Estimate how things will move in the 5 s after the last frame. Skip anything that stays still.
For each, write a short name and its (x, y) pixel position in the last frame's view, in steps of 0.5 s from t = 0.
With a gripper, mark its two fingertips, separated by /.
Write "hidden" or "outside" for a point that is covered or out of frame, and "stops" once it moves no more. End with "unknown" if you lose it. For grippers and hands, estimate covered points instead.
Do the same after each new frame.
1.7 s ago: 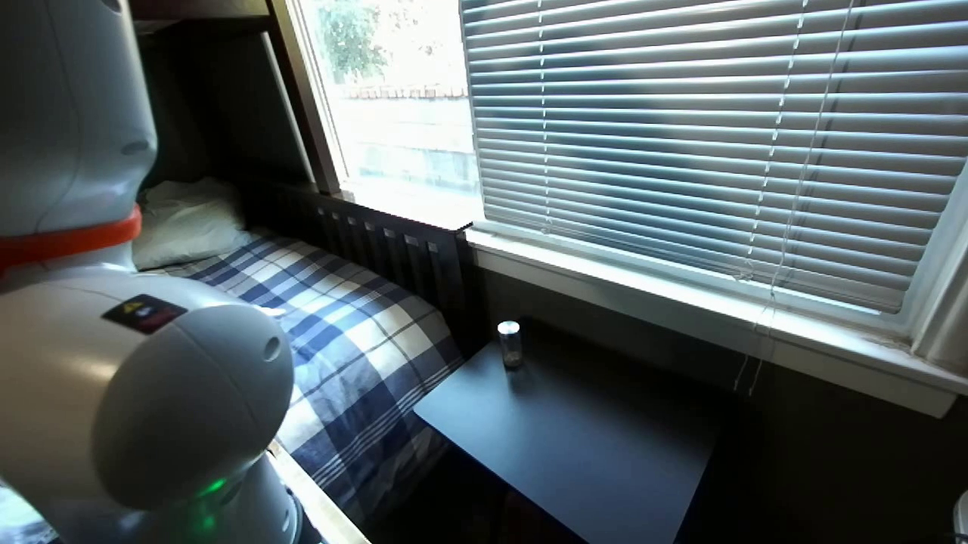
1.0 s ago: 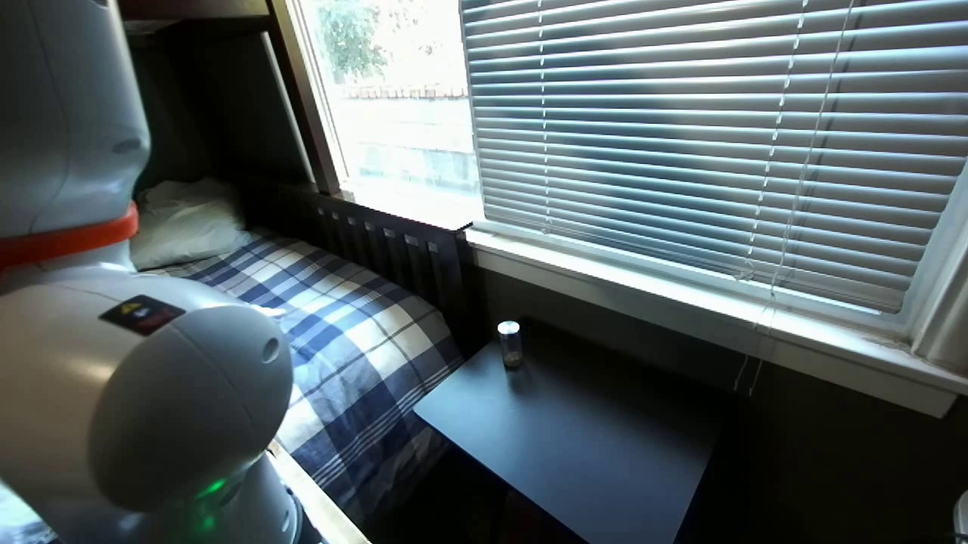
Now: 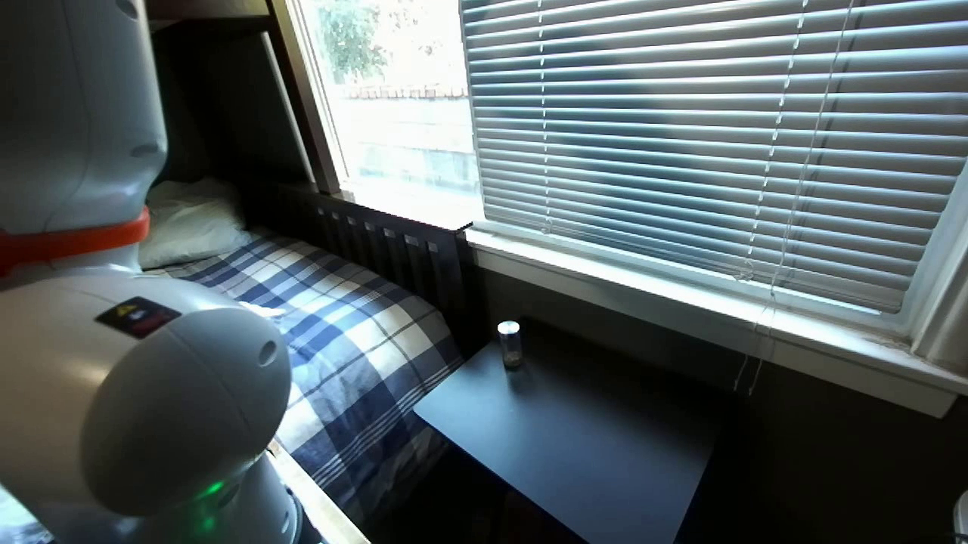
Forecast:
gripper: outside outside outside outside (373, 15)/(372, 15) (384, 49)/(384, 49) (404, 52)/(403, 52) (414, 47)/(412, 47) (415, 40)/(390, 34) outside outside

